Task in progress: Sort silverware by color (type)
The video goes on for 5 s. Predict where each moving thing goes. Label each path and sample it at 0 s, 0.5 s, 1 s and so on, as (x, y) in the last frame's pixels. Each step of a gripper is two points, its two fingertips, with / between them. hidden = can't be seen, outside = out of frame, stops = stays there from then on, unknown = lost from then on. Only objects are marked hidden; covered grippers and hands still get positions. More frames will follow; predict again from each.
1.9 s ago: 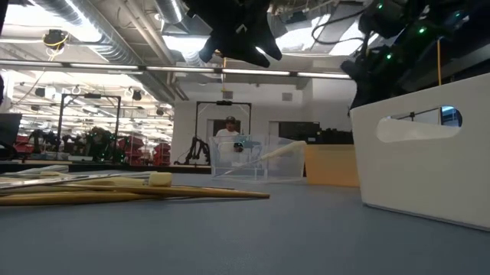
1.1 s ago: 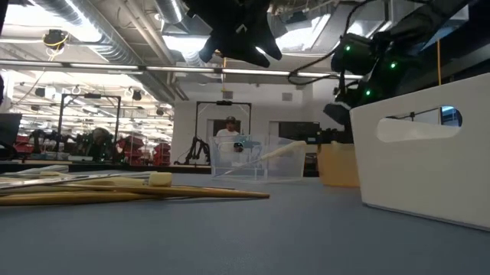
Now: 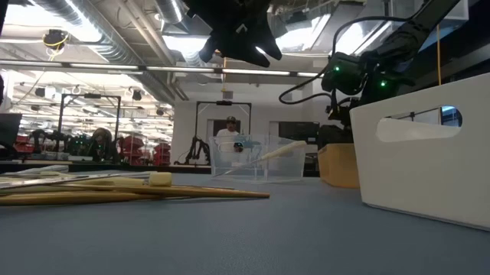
robot's left gripper: (270, 64)/(279, 59) (270, 64)/(279, 59) (270, 64)/(279, 59) (273, 64)/(282, 58) (261, 65)/(266, 55) (165, 77)/(163, 69) (83, 81)/(73, 74) outside outside outside outside
robot's right gripper: (342, 169)/(343, 169) (340, 169)/(345, 168) (338, 169)/(347, 168) (337, 169)/(347, 168) (337, 169)/(346, 168) (342, 149)/(352, 150) (329, 111)/(337, 117) (323, 102)/(331, 109) stops

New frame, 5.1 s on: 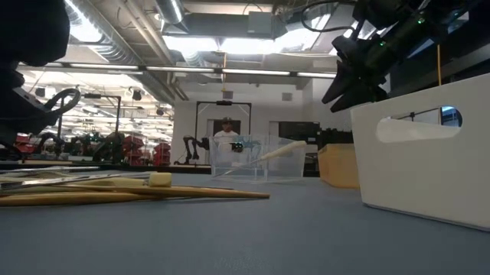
cream-handled knife: (28, 171) (33, 159) (44, 120) (178, 74) (231, 46) hidden hidden hidden hidden hidden hidden
robot's left gripper: outside outside (27, 133)/(20, 133) (181, 97)/(181, 96) (245, 56)/(247, 54) outside outside outside outside outside outside
robot's right gripper: (324, 102)/(331, 110) (324, 102)/(331, 110) (317, 93)/(323, 102) (316, 88)/(320, 98) (311, 74)/(314, 86) (299, 36)/(301, 53) outside outside outside outside outside

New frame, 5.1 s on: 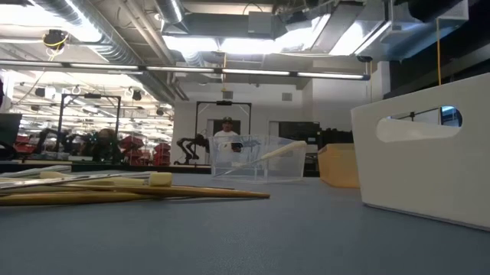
cream-handled knife: hidden hidden hidden hidden hidden hidden hidden hidden hidden (271, 5) (273, 34)
robot's left gripper: outside outside outside outside outside outside outside outside (253, 35)/(258, 39) (212, 92)/(212, 93) (198, 101)/(198, 101)
robot's right gripper: outside outside outside outside outside outside outside outside outside outside (276, 27)/(275, 30)

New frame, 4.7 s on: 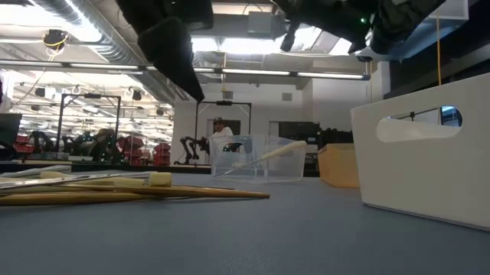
clear plastic bin: (257, 159) (257, 159) (257, 159) (256, 159) (253, 158) (249, 158) (246, 158) stops
cream-handled knife: (271, 5) (274, 53) (274, 105) (271, 132) (265, 140) (264, 142) (262, 143) (262, 144) (262, 144) (260, 141) (258, 150)
cream-handled knife: (263, 157) (263, 157) (263, 157) (262, 158) (259, 158) (255, 159) (252, 159) stops
robot's right gripper: outside (282, 49)/(281, 52) (287, 90)/(288, 92) (286, 100)/(287, 102) (282, 111)/(284, 114) (282, 113)/(285, 118) (282, 115)/(285, 120) (281, 114)/(285, 120) (278, 111)/(287, 123) (274, 106)/(282, 120) (274, 115)/(283, 127)

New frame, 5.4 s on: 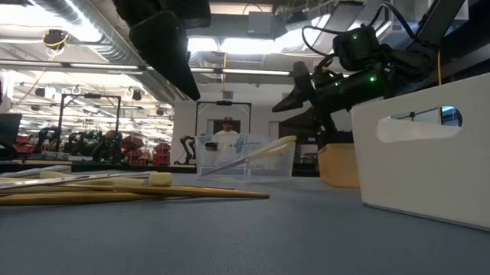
robot's left gripper: (198, 99)/(198, 99) (198, 100)/(198, 99) (197, 100)/(198, 99) (166, 117)/(172, 116) (162, 125)/(167, 125) (161, 127)/(166, 127) (136, 155)/(138, 157) (128, 180)/(131, 182) stops
robot's right gripper: (273, 110)/(282, 123) (277, 86)/(285, 98) (292, 59)/(298, 70) (307, 49)/(311, 61) (309, 36)/(308, 50) (316, 39)/(313, 55) stops

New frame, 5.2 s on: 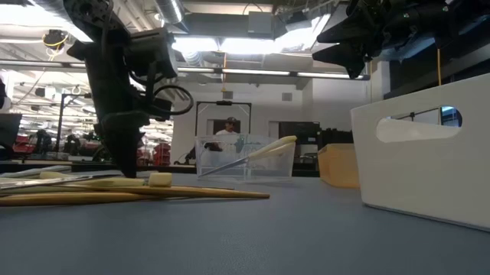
grey-handled knife: (106, 175) (111, 154) (132, 127) (165, 98) (199, 69) (227, 60) (230, 72) stops
robot's left gripper: (131, 178)/(132, 179) (146, 153)/(147, 153) (174, 105)/(175, 105) (208, 58)/(209, 56) (224, 31)/(225, 28) (238, 28)/(240, 26) (239, 45)/(241, 43) stops
robot's right gripper: (317, 40)/(313, 56) (317, 40)/(313, 56) (313, 38)/(310, 54) (292, 15)/(289, 32) (282, 9)/(282, 27) (262, 9)/(265, 26) (240, 19)/(247, 34) (230, 31)/(238, 44) (233, 35)/(236, 40) stops

